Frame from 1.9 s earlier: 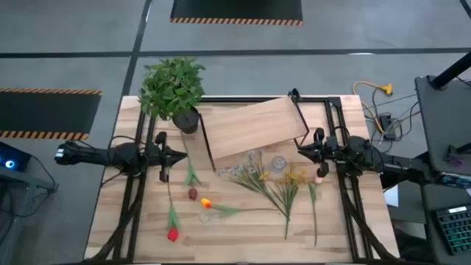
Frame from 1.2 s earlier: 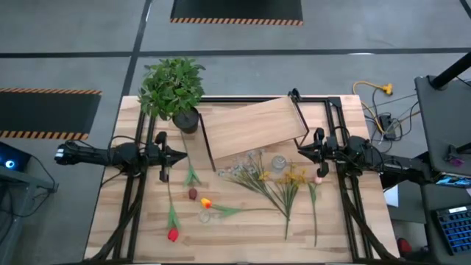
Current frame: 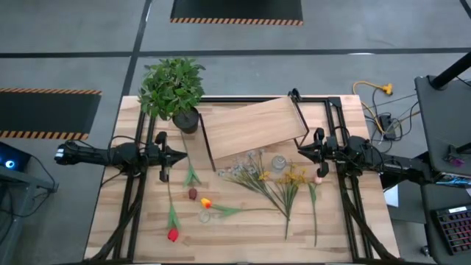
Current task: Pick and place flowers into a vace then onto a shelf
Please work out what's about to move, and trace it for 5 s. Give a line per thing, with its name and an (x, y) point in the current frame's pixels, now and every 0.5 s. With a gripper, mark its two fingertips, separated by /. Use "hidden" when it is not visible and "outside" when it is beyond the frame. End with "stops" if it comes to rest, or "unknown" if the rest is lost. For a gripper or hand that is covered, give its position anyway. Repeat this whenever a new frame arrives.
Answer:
robot's right gripper: (298, 151)/(298, 149) (298, 151)/(298, 149) (298, 151)/(298, 149) (298, 151)/(298, 149) (298, 151)/(298, 149) (298, 151)/(298, 149) (298, 151)/(298, 149) (298, 150)/(298, 148) (301, 138)/(301, 133) (287, 149)/(290, 144) (290, 168)/(295, 165)

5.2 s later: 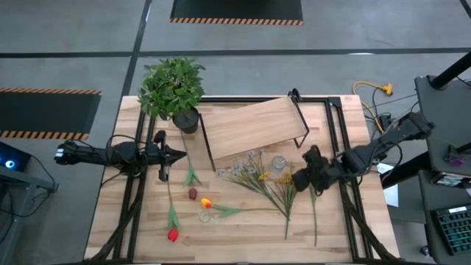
pink tulip: (315, 202) (315, 202) (315, 202) (315, 202) (314, 200) (308, 193) (297, 183) (294, 156) (298, 139) (297, 132) (288, 141)
robot's right gripper: (292, 177)/(297, 174) (305, 202)/(310, 200) (310, 200)/(316, 198) (311, 199)/(317, 197) (316, 201)/(316, 201) (317, 200)/(318, 200) (291, 181)/(291, 181) (291, 148)/(291, 148) (296, 132)/(296, 132) (293, 133)/(293, 133) (285, 140)/(285, 140)

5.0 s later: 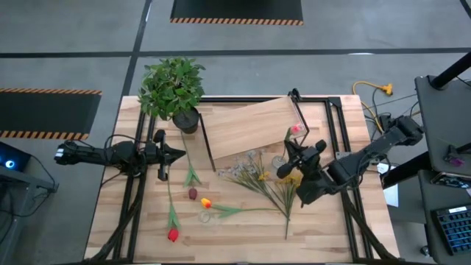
pink tulip: (288, 141) (282, 146) (278, 148) stops
yellow flower bunch: (288, 192) (288, 192) (288, 192) (288, 192) (288, 192) (288, 192) (287, 190) (286, 187) (284, 183) (277, 173) (277, 175)
robot's right gripper: (285, 140)/(285, 140) (278, 145)/(279, 144) (273, 155)/(281, 148) (273, 183)/(278, 178) (287, 193)/(293, 191) (290, 195)/(299, 191) (291, 195)/(299, 192) (299, 198)/(300, 198) (289, 189)/(289, 189) (280, 180)/(280, 179) (284, 184)/(284, 184)

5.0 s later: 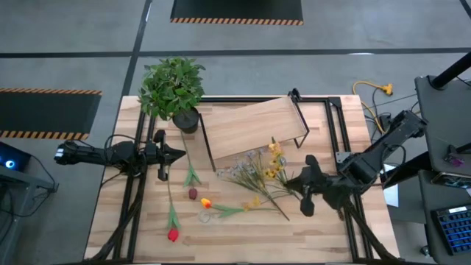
yellow flower bunch: (277, 175) (284, 170) (291, 165) (298, 152) (306, 129) (306, 132) (300, 133) (291, 136) (289, 146) (305, 149) (305, 149)
robot's right gripper: (284, 184)/(284, 184) (293, 184)/(293, 184) (299, 176)/(299, 176) (301, 161)/(302, 161) (304, 138)/(305, 138) (301, 141)/(301, 141) (295, 141)/(295, 140) (288, 145)/(288, 144) (291, 155)/(291, 155) (297, 151)/(297, 151) (294, 150)/(294, 150)

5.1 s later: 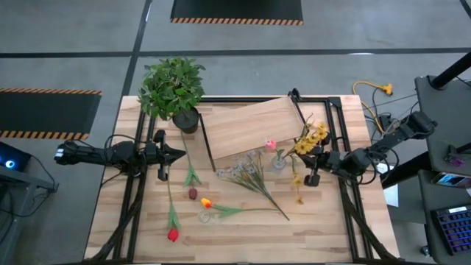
yellow flower bunch: (305, 149) (300, 149) (292, 148) (286, 147) stops
robot's right gripper: (294, 150)/(294, 150) (290, 151)/(290, 151) (286, 149)/(286, 147) (289, 150)/(295, 139) (303, 159)/(309, 148) (297, 197)/(299, 185) (277, 235)/(274, 221) (262, 232)/(264, 219) (255, 212)/(260, 202) (261, 201)/(268, 192) (268, 197)/(275, 190)

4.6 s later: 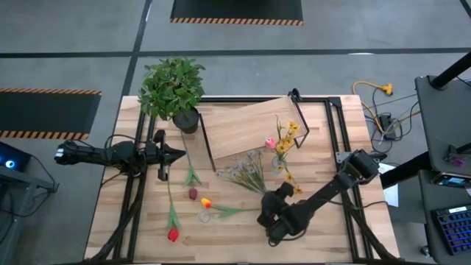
pale blue flower bunch: (252, 180) (252, 180) (247, 183) (241, 183) (224, 200) (211, 204) (209, 192) (206, 180) (203, 171) stops
robot's left gripper: (185, 153)/(185, 153) (185, 153)/(185, 153) (185, 153)/(185, 153) (185, 153)/(185, 153) (185, 153)/(185, 153) (185, 153)/(185, 153) (185, 153)/(185, 155) (181, 157)/(178, 167) (194, 163)/(190, 173) (215, 171)/(212, 182) (225, 171)/(222, 182)
robot's right gripper: (263, 199)/(269, 191) (269, 197)/(275, 191) (269, 198)/(270, 197) (263, 197)/(263, 197) (253, 211)/(253, 211) (237, 209)/(237, 209) (236, 194)/(236, 194) (230, 179)/(230, 179) stops

